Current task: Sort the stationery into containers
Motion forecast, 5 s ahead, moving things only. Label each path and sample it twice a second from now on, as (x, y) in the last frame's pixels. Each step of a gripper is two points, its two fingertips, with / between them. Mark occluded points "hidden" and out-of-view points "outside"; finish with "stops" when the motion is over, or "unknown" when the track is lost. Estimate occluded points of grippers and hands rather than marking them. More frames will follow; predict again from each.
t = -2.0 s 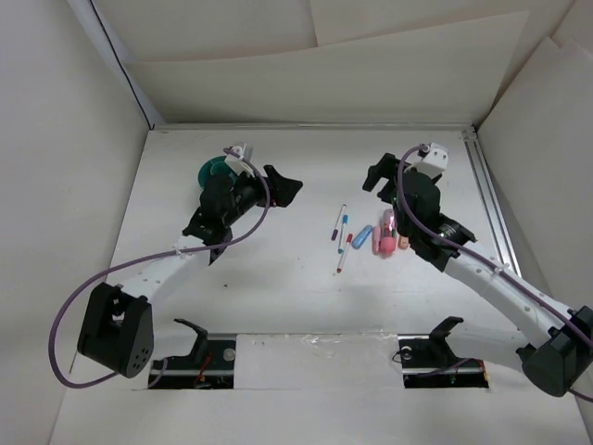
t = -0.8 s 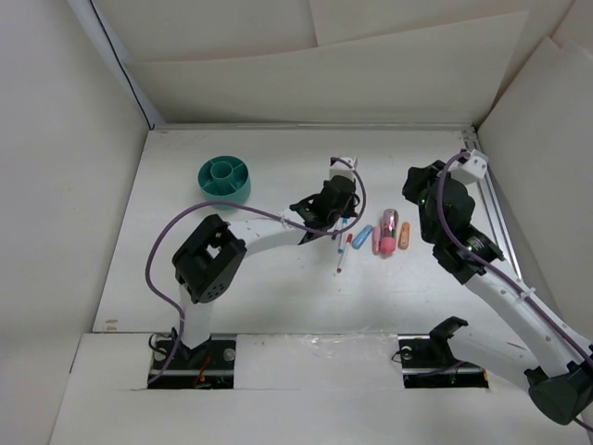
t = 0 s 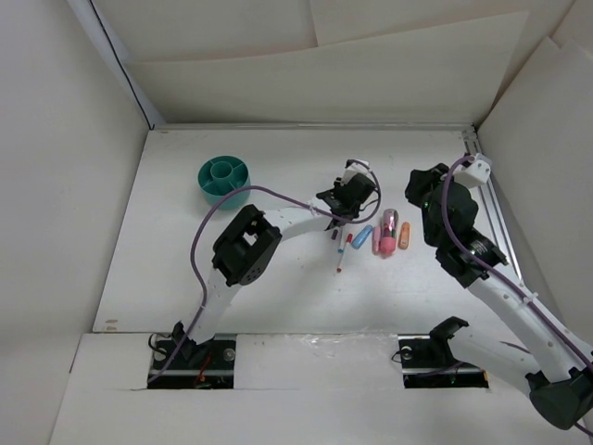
purple-capped white marker: (339, 222) (339, 222) (339, 222) (336, 221) (293, 156) (225, 129) hidden hidden hidden (199, 159) (200, 161)
robot's left gripper: (341, 204)/(349, 206) (342, 206)/(350, 208) (341, 206)/(345, 207) (337, 203)/(340, 204) (289, 138)/(293, 138) (206, 111)/(209, 109) (175, 136)/(178, 133) (169, 144)/(172, 142) (174, 146)/(177, 144) (179, 145)/(181, 143) (179, 145)/(182, 144)
robot's right gripper: (415, 170)/(418, 172) (413, 172)/(417, 173) (412, 172)/(416, 173) (413, 171)/(418, 173) (413, 171)/(417, 173) (408, 172)/(412, 174) (406, 172)/(411, 174) stops

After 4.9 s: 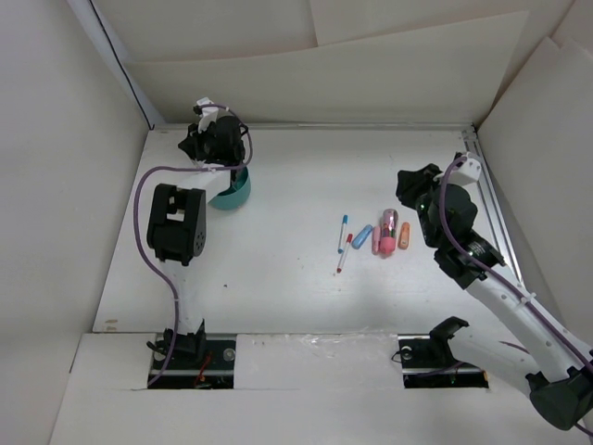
purple-capped white marker: (199, 160) (203, 164) (205, 168) (208, 172) hidden (208, 173) (208, 173) (208, 173) (208, 173) (208, 173) hidden
blue-capped white marker: (343, 234) (343, 234) (343, 234) (343, 234) (343, 234) (343, 234) (343, 234) (343, 234) (338, 225) (328, 210) (257, 154)
robot's left gripper: (179, 145)/(182, 144) (179, 143)/(182, 142) (188, 145)/(191, 144) (185, 149)/(193, 145) (204, 110)/(206, 109) (323, 195)/(326, 195) (343, 215)/(351, 216) (341, 216)/(349, 217) (342, 216)/(347, 217) (338, 213)/(341, 213) (259, 139)/(262, 138)
robot's right gripper: (402, 171)/(406, 173) (401, 172)/(406, 174) (401, 172)/(406, 174) (401, 172)/(405, 174) (400, 174)/(400, 174) (407, 174)/(411, 176) (409, 173)/(419, 179) stops

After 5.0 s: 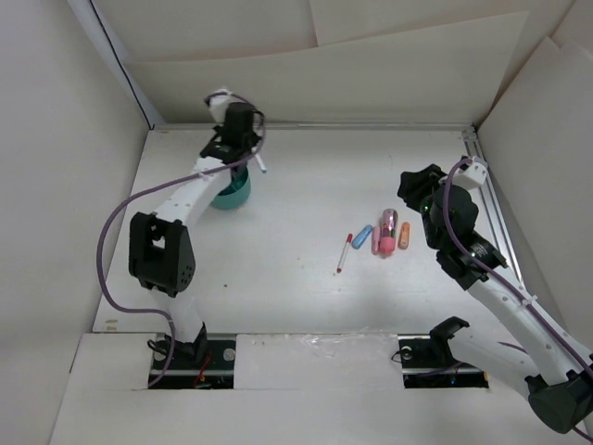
blue-capped white marker: (253, 151) (189, 143) hidden (201, 151) (201, 155) (201, 162) (202, 165) stops
robot's left gripper: (246, 137)/(249, 135) (173, 132)/(176, 129) (173, 134)/(176, 132) (182, 134)/(185, 132) (185, 138)/(187, 136) (185, 141)/(187, 140) (185, 143)/(187, 142) (189, 147)/(192, 146) (193, 145)/(201, 141) (264, 104)/(266, 103) (336, 227)/(343, 229)
robot's right gripper: (405, 173)/(417, 179) (402, 172)/(414, 178) (400, 171)/(412, 177) (398, 171)/(410, 176) (398, 170)/(410, 176) (398, 170)/(410, 175) (397, 170)/(409, 175) (397, 170)/(409, 175) (397, 170)/(409, 175) (406, 173)/(406, 173) (407, 171)/(415, 175)

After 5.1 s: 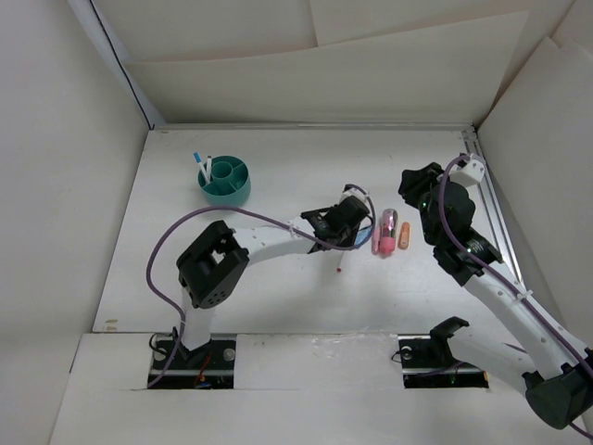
red-capped white marker: (345, 253) (345, 253) (345, 253) (342, 251) (328, 229) (263, 159) hidden hidden hidden hidden hidden
robot's left gripper: (341, 236)/(349, 239) (345, 244)/(350, 247) (345, 239)/(351, 242) (347, 238)/(349, 239) (334, 224)/(337, 225) (233, 140)/(235, 138) (174, 128)/(177, 126) (170, 139)/(172, 137) (176, 145)/(178, 143) (180, 147)/(182, 146) (188, 149)/(190, 147)

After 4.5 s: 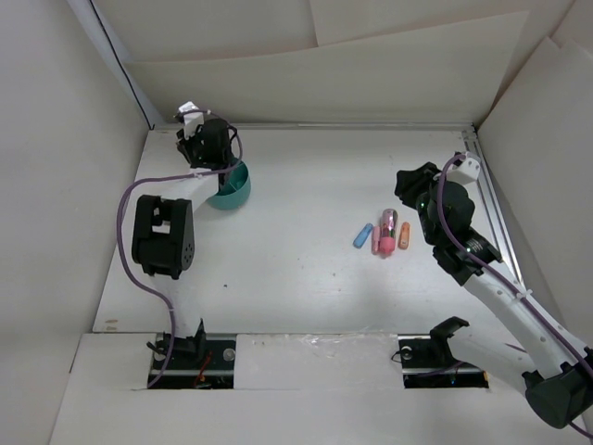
red-capped white marker: hidden hidden (197, 160) (198, 166) (206, 172) stops
robot's left gripper: (180, 147)/(182, 146) (188, 149)/(190, 147) (185, 148)/(188, 147) (186, 155)/(188, 153) (188, 156)/(197, 150) (210, 131)/(215, 128) (332, 144)/(337, 144) (371, 246)/(385, 251) (372, 247)/(391, 252) (384, 238)/(402, 243) (378, 242)/(395, 247)
robot's right gripper: (401, 171)/(410, 175) (401, 171)/(410, 175) (401, 171)/(410, 175) (401, 171)/(410, 175) (400, 171)/(409, 175) (402, 171)/(412, 176) (431, 174)/(435, 177) (440, 170)/(455, 183) (437, 169)/(454, 185) stops

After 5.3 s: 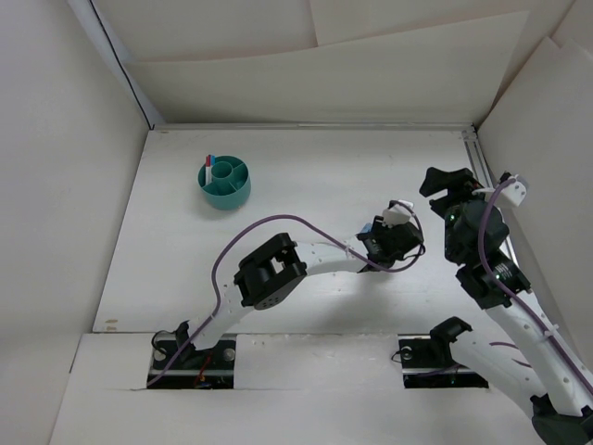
clear tube with pink cap: hidden hidden hidden hidden (346, 200) (297, 169) (241, 158) (219, 168) (209, 172) (210, 166) (215, 168)
robot's left gripper: (380, 240)/(394, 245) (380, 240)/(394, 244) (379, 242)/(391, 245) (371, 241)/(384, 245) (370, 217)/(385, 219) (279, 173)/(288, 166) (231, 171)/(236, 160) (204, 174)/(210, 162) (205, 181)/(212, 170) (206, 174)/(213, 163) (211, 177)/(218, 166)

